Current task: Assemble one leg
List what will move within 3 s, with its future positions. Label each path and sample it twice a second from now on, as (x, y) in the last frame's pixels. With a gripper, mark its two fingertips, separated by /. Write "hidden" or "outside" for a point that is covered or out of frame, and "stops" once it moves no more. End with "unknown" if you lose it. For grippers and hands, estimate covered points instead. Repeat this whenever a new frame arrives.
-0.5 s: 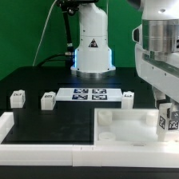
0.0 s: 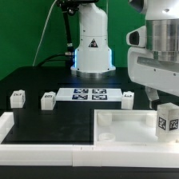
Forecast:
white table leg with markers: (168, 123) (168, 123) (168, 123) (168, 123) (166, 124) (166, 124) (158, 123)
white square tabletop: (134, 128) (134, 128) (134, 128) (134, 128) (132, 128) (132, 127) (126, 125)
gripper: (158, 110)/outside (158, 114)/outside (159, 118)/outside (159, 119)/(177, 113) (163, 118)/(174, 114) (158, 116)/(175, 116) (153, 113)/(169, 117)

